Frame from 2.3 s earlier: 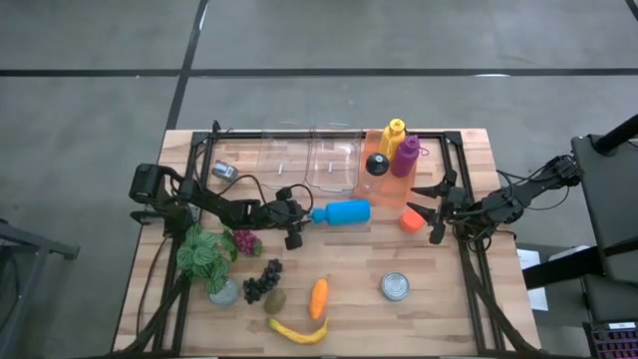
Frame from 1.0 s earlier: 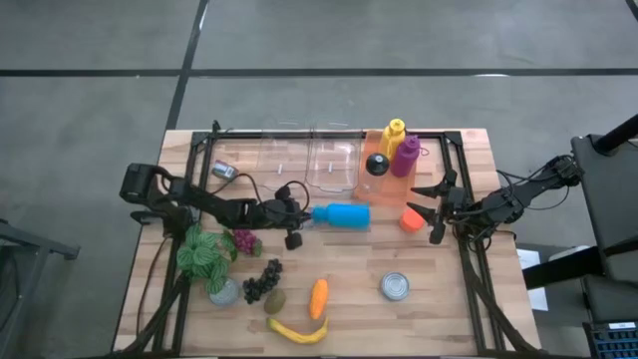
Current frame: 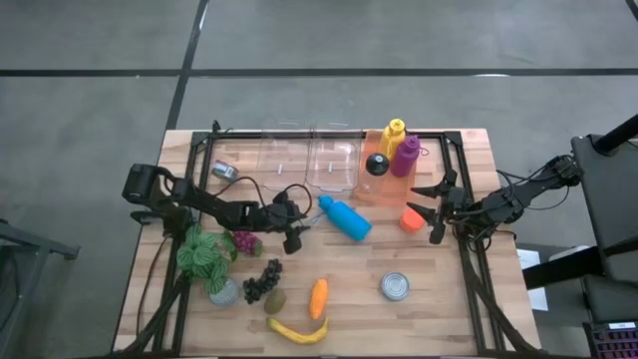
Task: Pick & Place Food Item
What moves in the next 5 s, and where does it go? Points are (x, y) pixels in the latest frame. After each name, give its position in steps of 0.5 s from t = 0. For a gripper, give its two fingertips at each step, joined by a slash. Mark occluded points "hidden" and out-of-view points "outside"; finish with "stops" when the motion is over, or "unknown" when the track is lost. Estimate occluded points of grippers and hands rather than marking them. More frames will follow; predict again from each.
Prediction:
blue water bottle: (347, 218) (347, 218) (347, 218) (347, 218) (347, 218) (345, 219) (342, 219) (336, 219) (327, 218) (321, 214) (321, 193)
robot's left gripper: (307, 218)/(310, 228) (302, 220)/(307, 232) (300, 226)/(304, 239) (304, 224)/(307, 237) (305, 227)/(308, 238) (305, 229)/(306, 230) (304, 226)/(304, 226) (306, 218)/(307, 218) (310, 208)/(310, 209) (314, 197)/(314, 197) (317, 176)/(317, 176)

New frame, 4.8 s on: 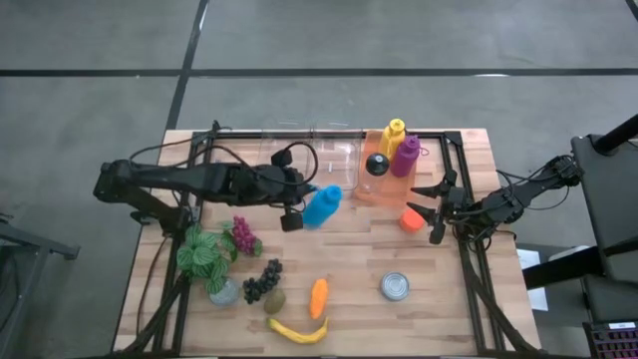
blue water bottle: (322, 206) (319, 172) (316, 142) (332, 127) (347, 121) (353, 125) (360, 133) (366, 140) (369, 144) stops
robot's left gripper: (316, 186)/(316, 186) (315, 150)/(315, 150) (312, 113)/(312, 114) (331, 96)/(331, 96) (347, 92)/(347, 92) (351, 98)/(351, 98) (361, 108)/(361, 108) (370, 116)/(370, 116) (375, 122)/(374, 123) (377, 128)/(377, 129) (380, 123)/(380, 123)

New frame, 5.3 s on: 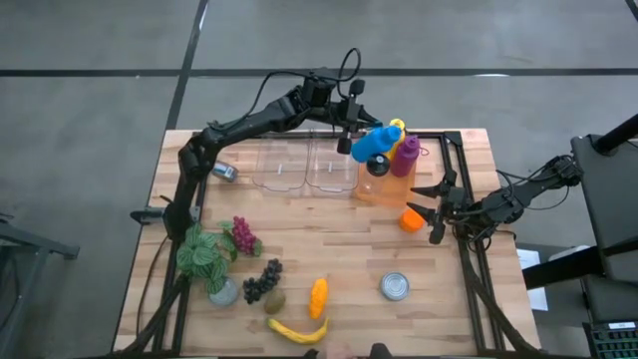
blue water bottle: (375, 144) (375, 145) (376, 149) (380, 150) (381, 155) (383, 156) (382, 155) (380, 154) stops
robot's left gripper: (381, 125)/(381, 125) (383, 127)/(383, 127) (383, 135)/(383, 136) (385, 138)/(385, 138) (386, 141)/(386, 141) (385, 144)/(385, 145) (378, 142)/(378, 142) (370, 145)/(370, 145) (359, 150)/(359, 150) (356, 151)/(356, 151) (354, 148)/(354, 158)

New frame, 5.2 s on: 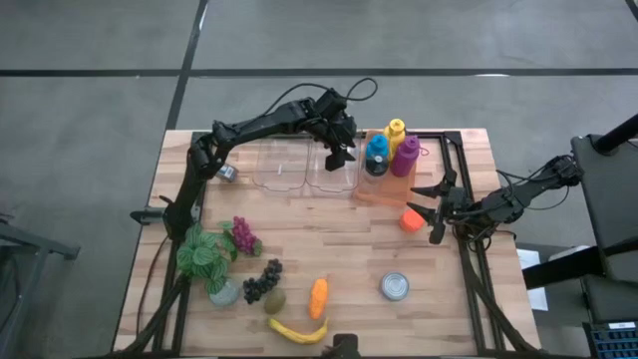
robot's left gripper: (354, 147)/(353, 160) (348, 138)/(348, 153) (331, 135)/(333, 153) (317, 154)/(321, 171) (291, 178)/(301, 194) (255, 217)/(270, 224) (251, 241)/(267, 242) (256, 254)/(271, 255) (256, 248)/(271, 250) (259, 248)/(266, 249) (260, 249)/(261, 249)

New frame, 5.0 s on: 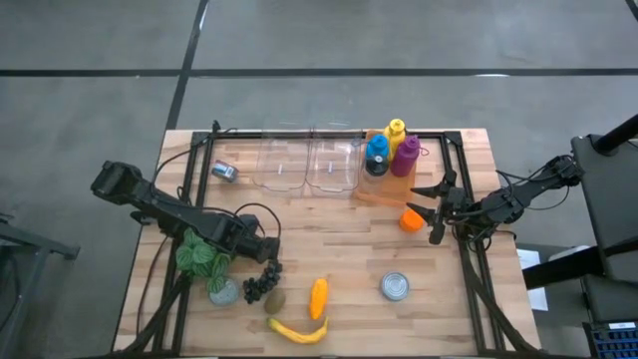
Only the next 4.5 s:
robot's left gripper: (260, 249)/(261, 249) (262, 247)/(262, 247) (273, 246)/(273, 246) (276, 246)/(277, 246) (269, 246)/(281, 246) (268, 250)/(280, 249) (267, 245)/(278, 245) (270, 245)/(274, 245) (272, 245)/(272, 245) (282, 239)/(283, 239)

